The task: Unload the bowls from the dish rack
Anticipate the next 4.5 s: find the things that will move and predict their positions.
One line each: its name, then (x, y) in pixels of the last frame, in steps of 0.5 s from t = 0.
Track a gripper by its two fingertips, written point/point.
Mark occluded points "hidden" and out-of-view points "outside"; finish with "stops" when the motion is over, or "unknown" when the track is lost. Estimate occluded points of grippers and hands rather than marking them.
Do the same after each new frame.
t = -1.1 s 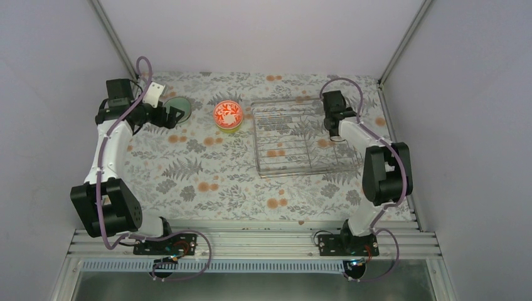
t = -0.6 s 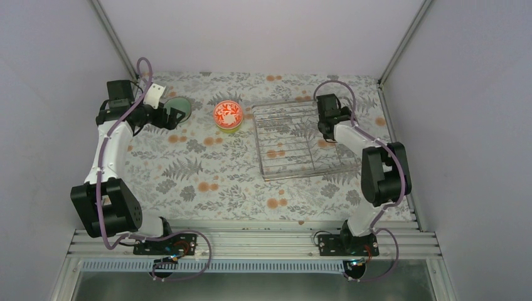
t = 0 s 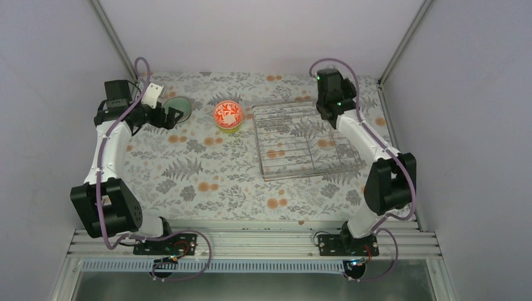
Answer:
white bowl: hidden (269, 71) (220, 106) (222, 113) (227, 113) stops
robot's left gripper: (161, 105)/(182, 113) (119, 99)/(145, 104) (114, 108)/(140, 113) (119, 114)/(143, 118) (120, 116)/(144, 120) (121, 116)/(145, 120) (118, 113)/(143, 117) (122, 103)/(150, 108) (138, 102)/(164, 109) (145, 103)/(171, 111)
robot's right gripper: (349, 87)/(350, 87) (285, 60)/(286, 59) (230, 94)/(230, 94) (231, 103)/(231, 102) (236, 100)/(236, 99) (236, 108)/(244, 97) (250, 97)/(263, 82) (311, 108)/(336, 93) (332, 118)/(359, 108) (331, 120)/(357, 111)

